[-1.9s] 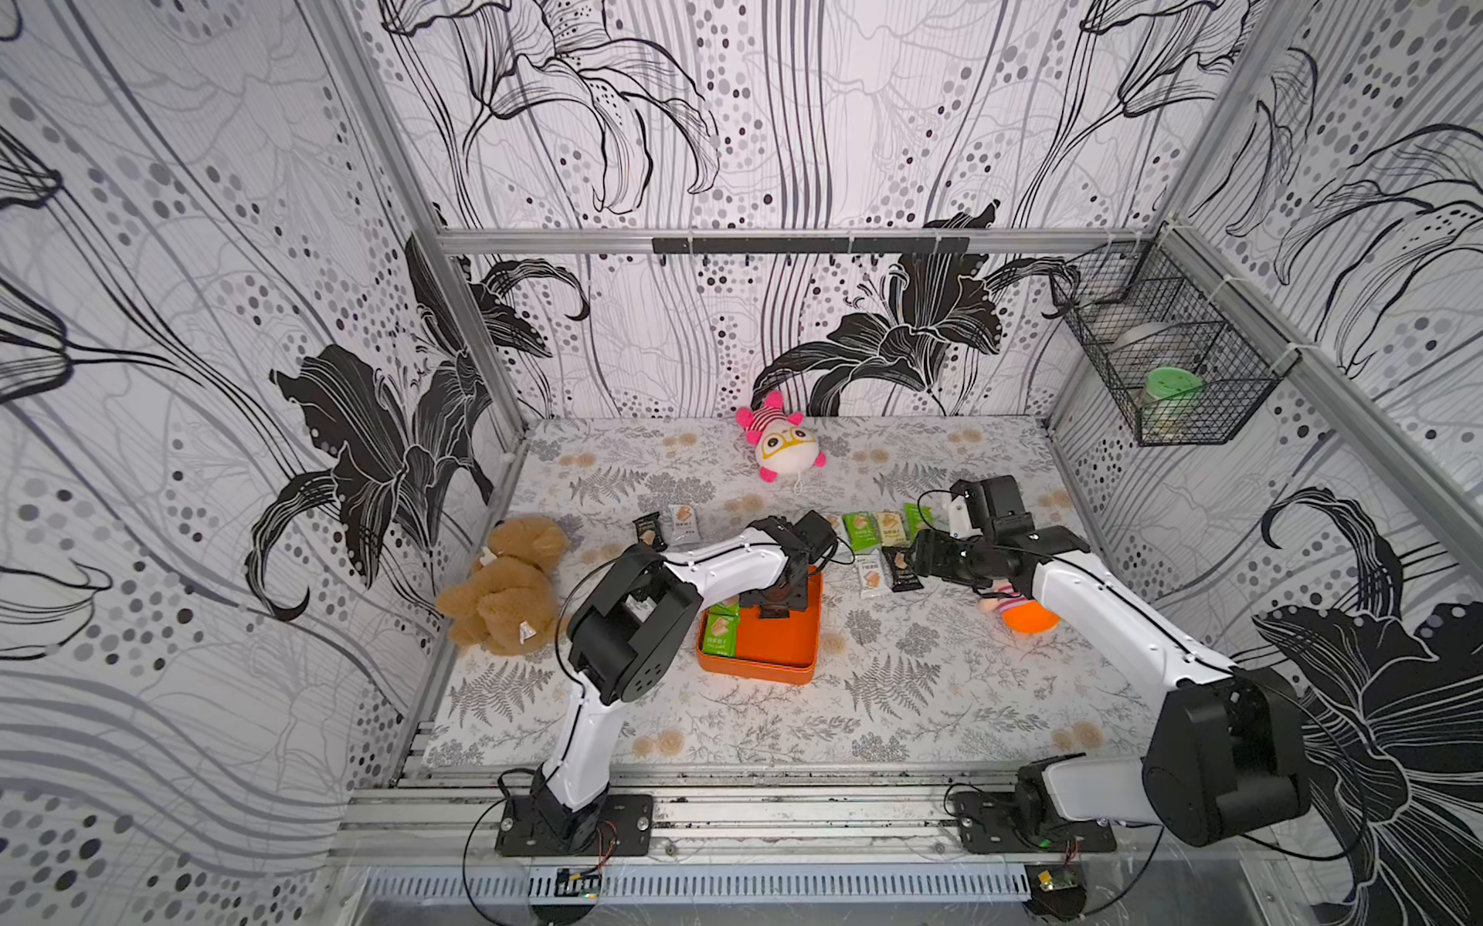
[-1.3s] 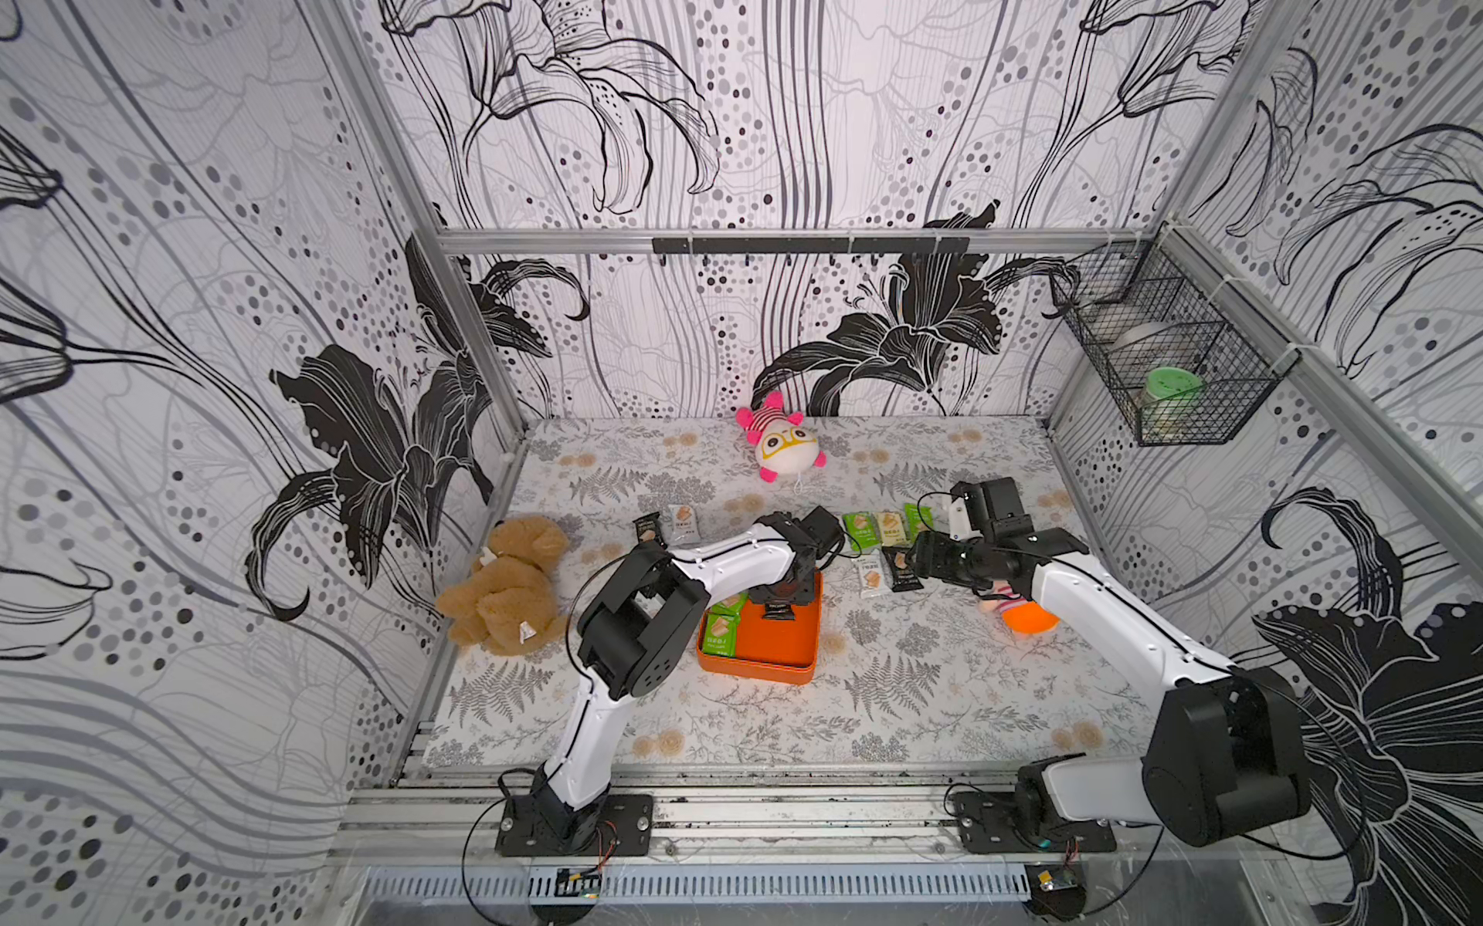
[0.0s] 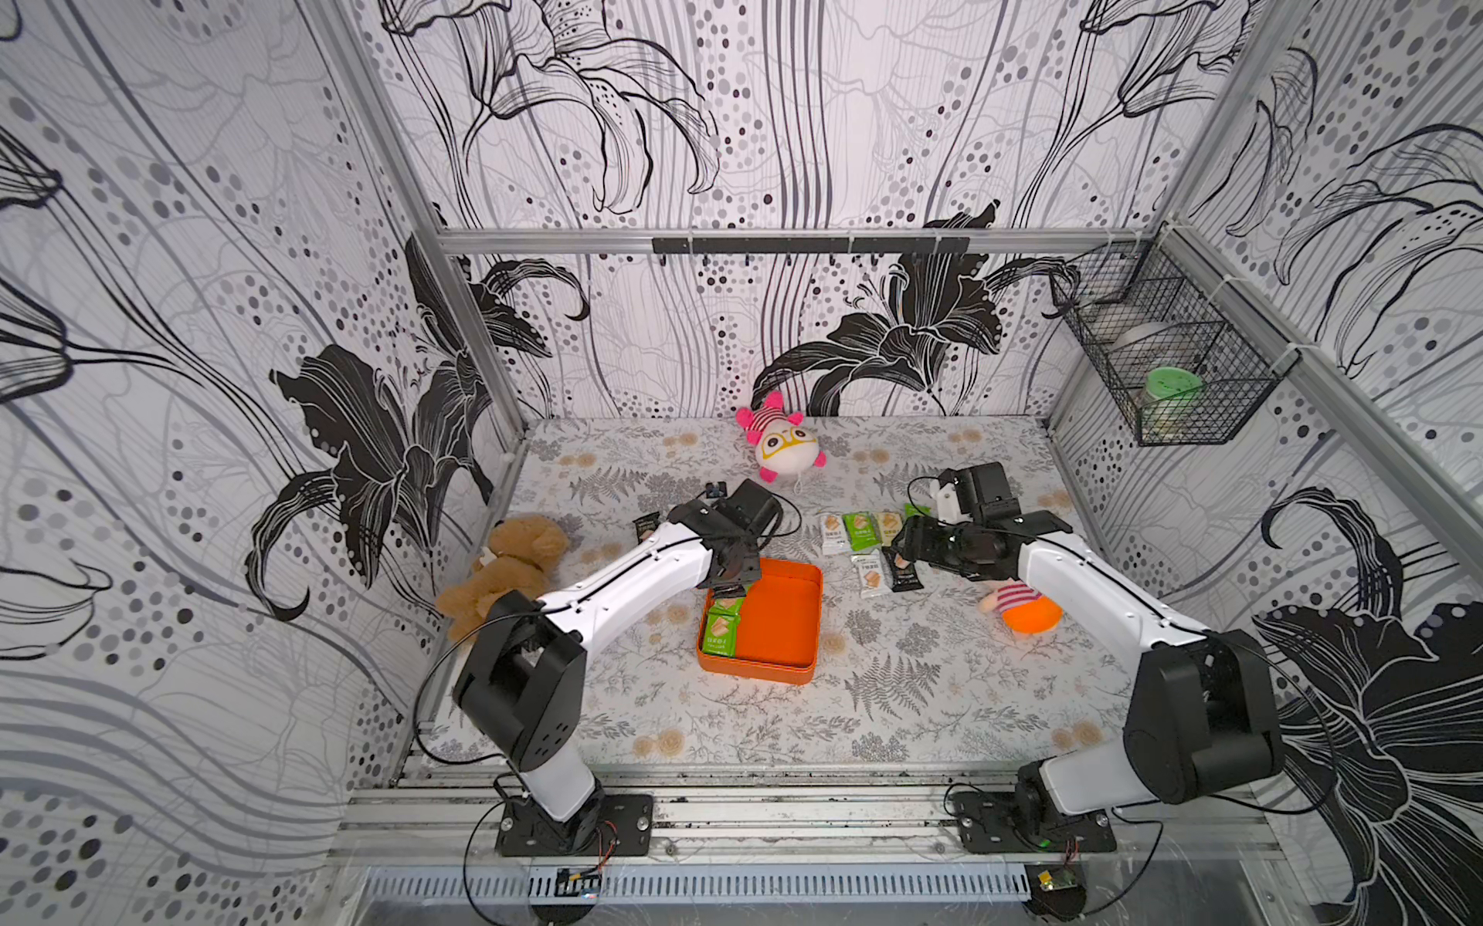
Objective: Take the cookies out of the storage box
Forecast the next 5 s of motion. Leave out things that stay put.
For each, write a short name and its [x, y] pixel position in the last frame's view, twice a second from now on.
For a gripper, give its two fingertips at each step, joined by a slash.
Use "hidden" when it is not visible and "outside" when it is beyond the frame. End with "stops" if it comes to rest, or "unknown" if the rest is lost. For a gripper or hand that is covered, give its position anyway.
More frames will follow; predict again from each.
black cookie packet: [728, 588] [674, 576] [679, 581] [685, 573] [684, 569] hidden hidden hidden hidden [684, 569] hidden
robot's left gripper: [711, 570]/[736, 567] [659, 560]/[683, 557] [666, 568]/[689, 567] [668, 566]/[698, 564] [687, 549]/[722, 547] [723, 574]/[760, 575] [721, 584]/[756, 587] [720, 584]/[754, 589] [716, 582]/[750, 587] [725, 586]/[759, 588] [734, 592]/[764, 594]

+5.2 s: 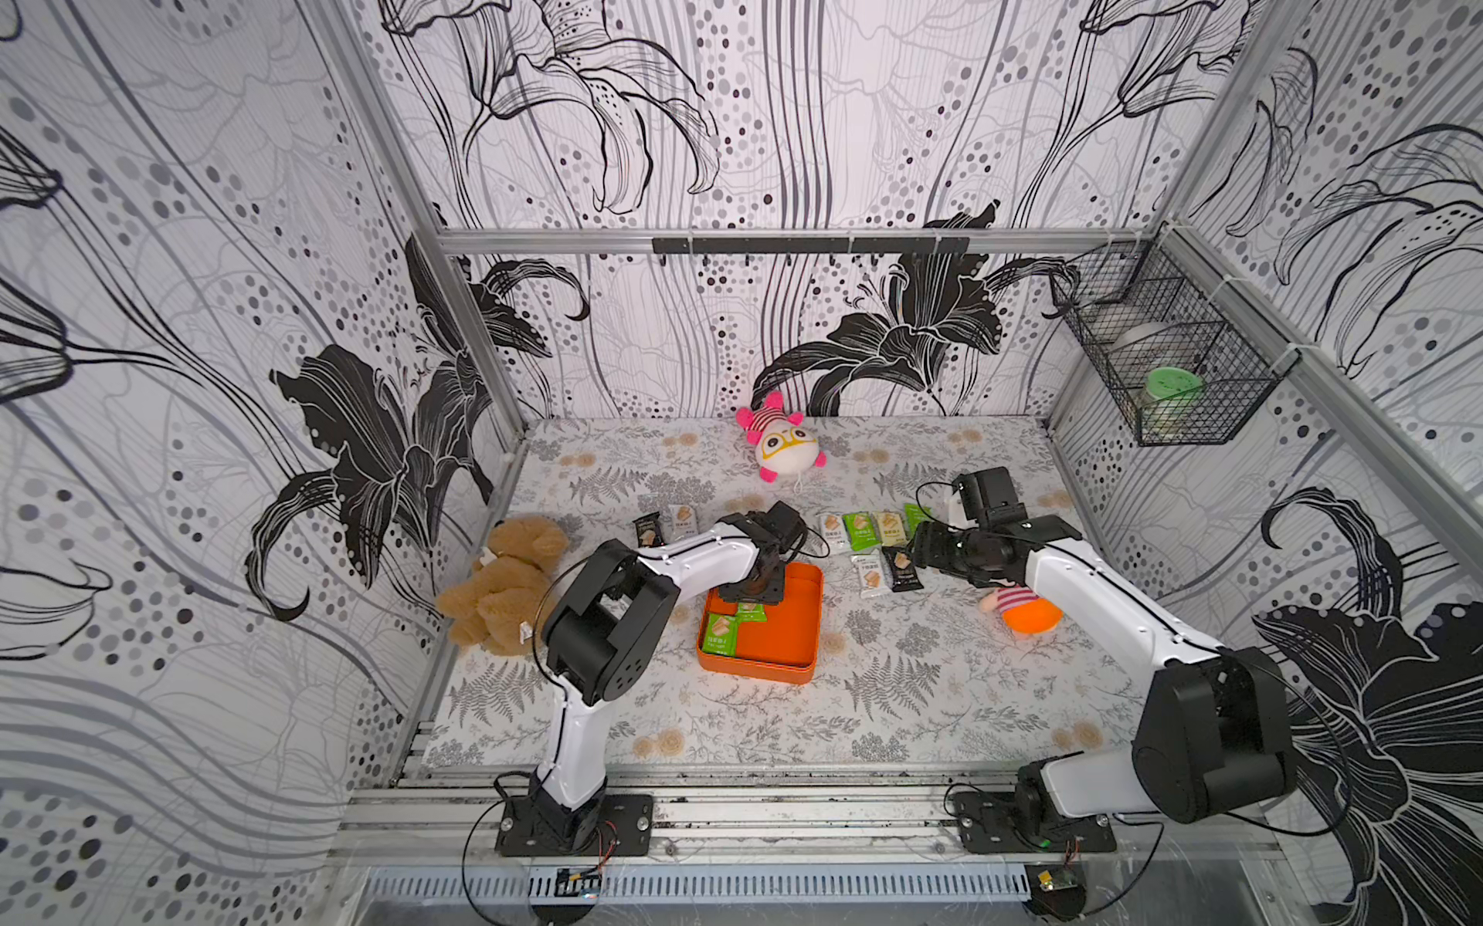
green cookie packet: [751, 609] [751, 597] [741, 584] [659, 602] [646, 599] stops
robot's left gripper: [736, 592]/[761, 594] [740, 581]/[765, 581] [729, 563]/[755, 560] [640, 587]/[665, 580] [629, 584]/[653, 579] [626, 584]/[658, 578] [634, 569]/[675, 560] [699, 591]/[742, 583] [710, 632]/[754, 629] stops

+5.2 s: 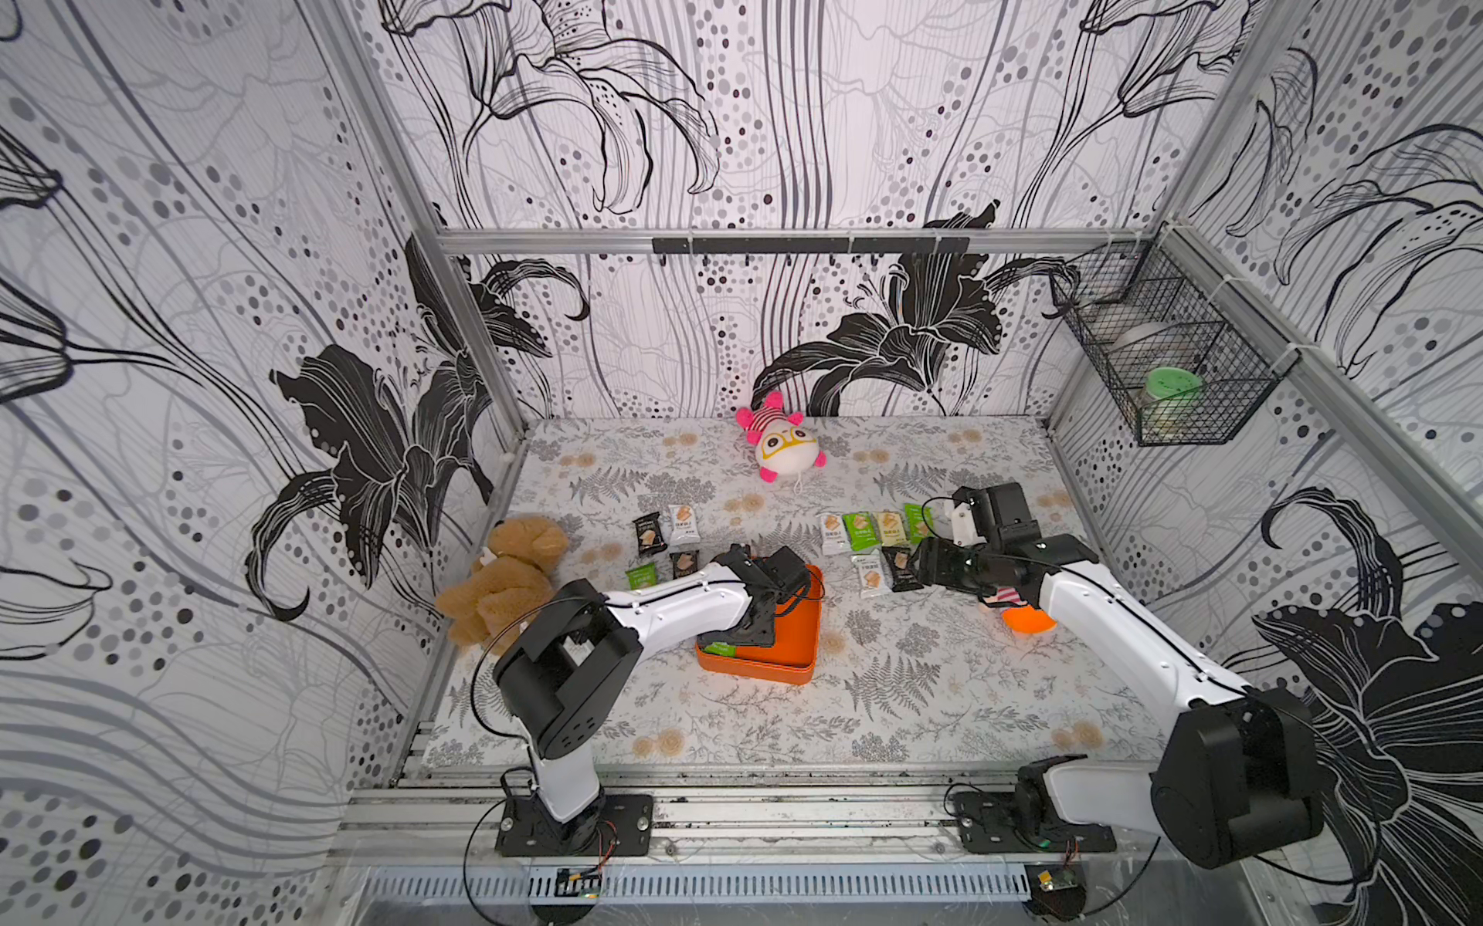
green cookie packet: [721, 639] [727, 639] [732, 641] [740, 644] [745, 644] [757, 644] [756, 646] [760, 646] [768, 646] [757, 632] [684, 634]
robot's left gripper: [710, 630]/[752, 632] [722, 620]/[765, 622] [717, 626]/[758, 634] [714, 631]/[751, 639] [728, 627]/[763, 633] [747, 627]/[787, 635] [743, 637]/[782, 645] [754, 640]/[782, 646] [760, 632]/[785, 636] [757, 603]/[783, 605] [671, 609]/[697, 606]

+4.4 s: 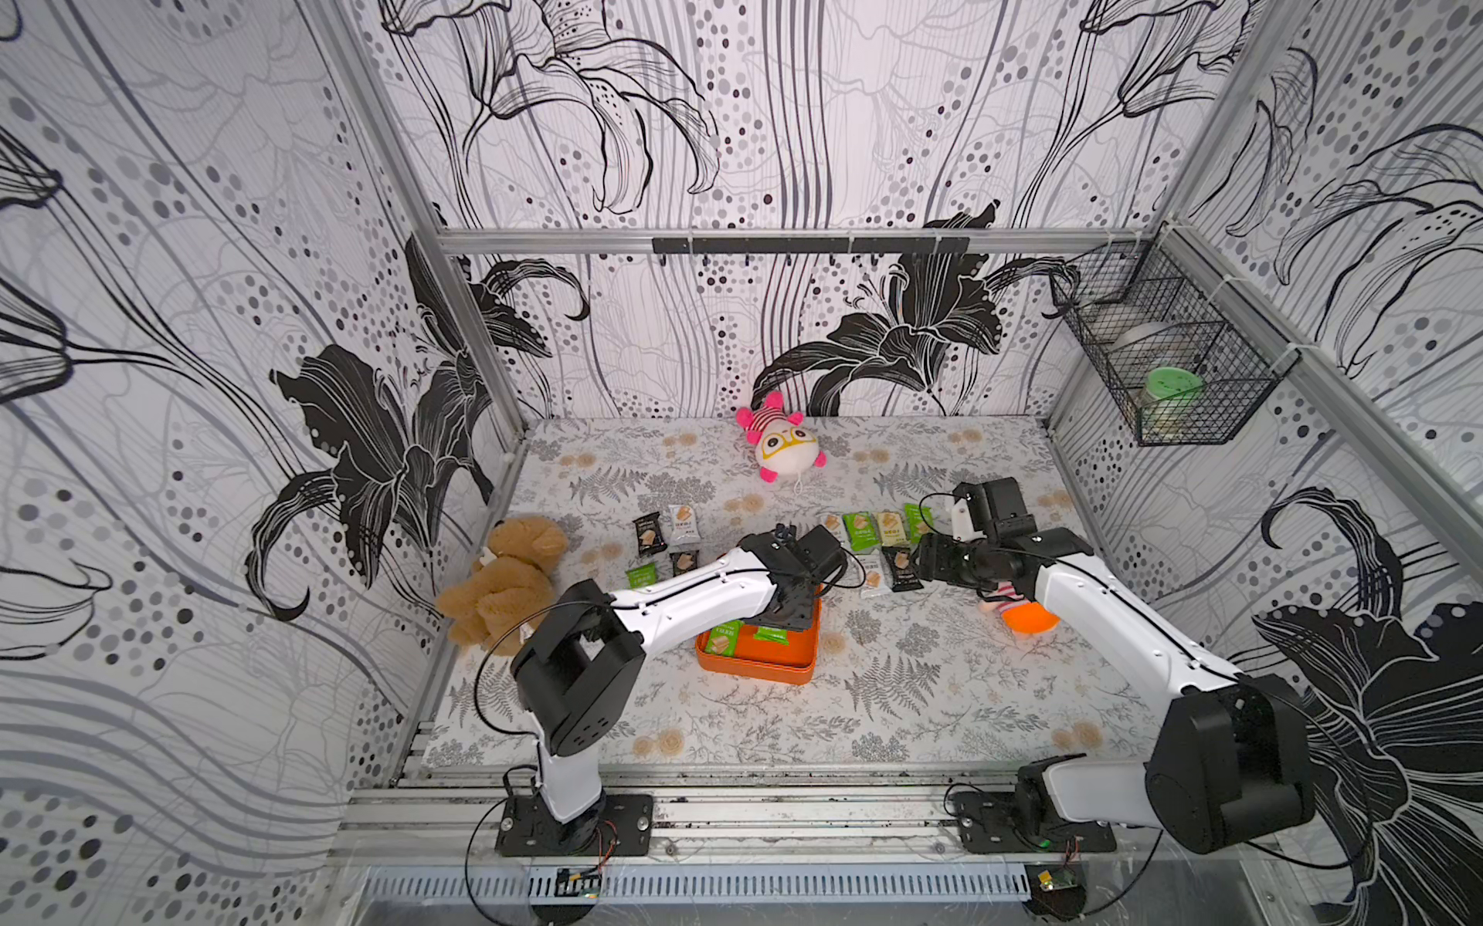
green cookie packet: [772, 632] [699, 634] [673, 640] stops
robot's left gripper: [760, 610]/[786, 613] [690, 600]/[716, 598] [650, 633]/[676, 630] [662, 632]/[687, 630] [656, 626]/[693, 622] [709, 600]/[751, 595] [717, 636]/[758, 632] [717, 642]/[758, 639] [730, 630]/[771, 628] [734, 626]/[775, 627] [716, 629]/[756, 631]

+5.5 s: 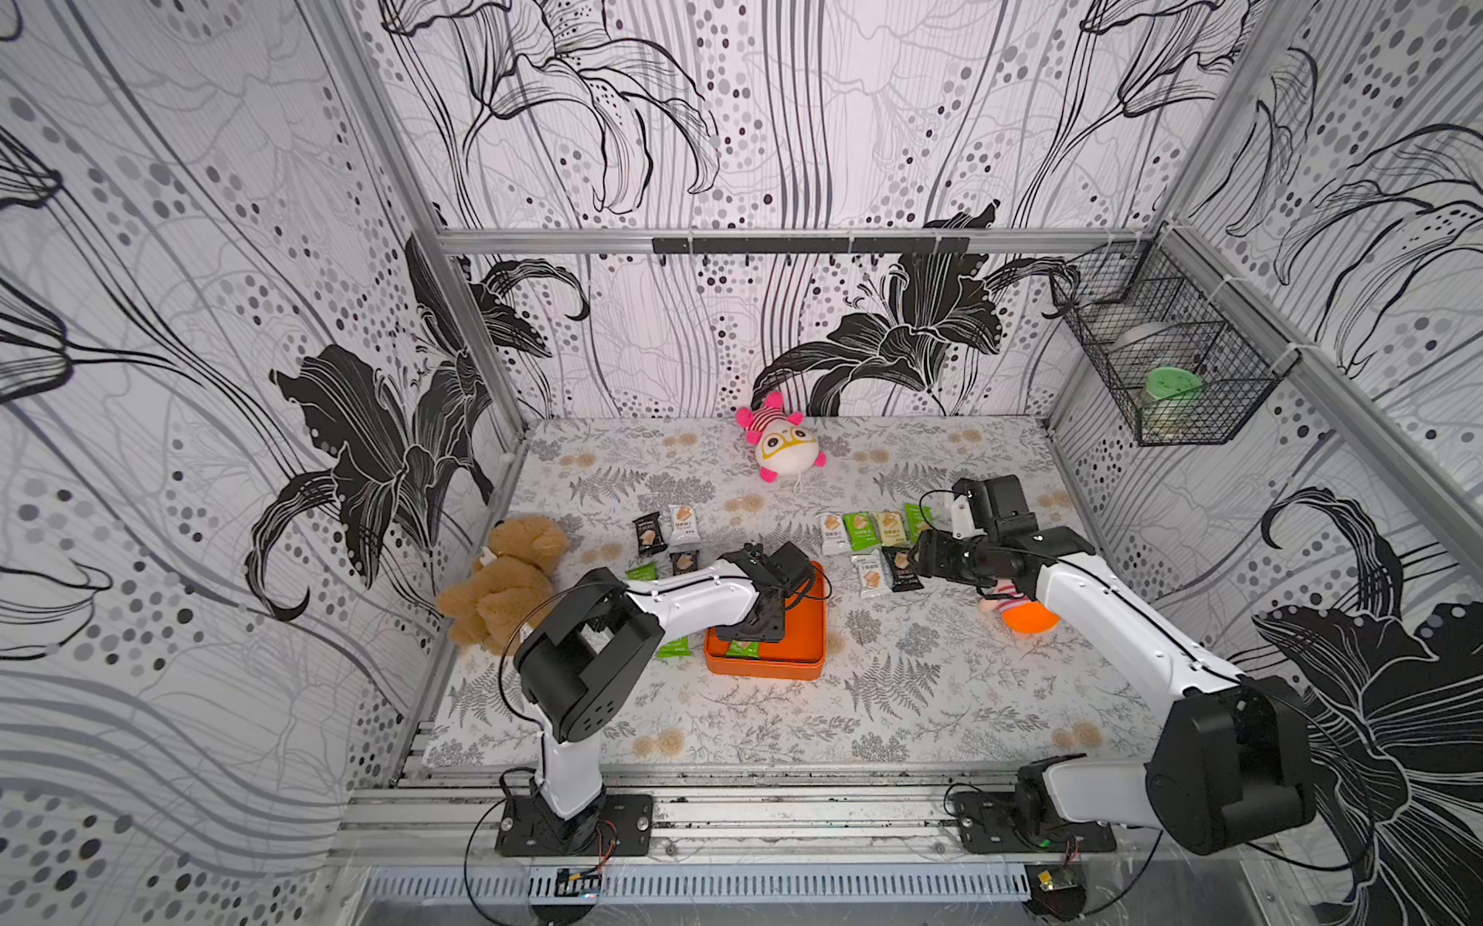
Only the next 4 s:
green cookie packet: [741, 644] [751, 638] [747, 616] [684, 630] [647, 655] stops
robot's left gripper: [733, 628]/[762, 630] [737, 627]/[762, 628] [750, 588]/[776, 588] [663, 616]/[688, 610] [625, 647]/[651, 639] [617, 641]/[657, 629] [613, 562]/[657, 555] [568, 557]/[624, 542] [563, 549]/[620, 533]
robot's right gripper: [909, 558]/[946, 564] [909, 558]/[947, 565] [913, 555]/[951, 563] [906, 553]/[942, 563] [899, 543]/[934, 553] [907, 534]/[945, 540] [962, 561]/[1005, 562] [969, 555]/[1025, 560] [970, 547]/[1027, 552]

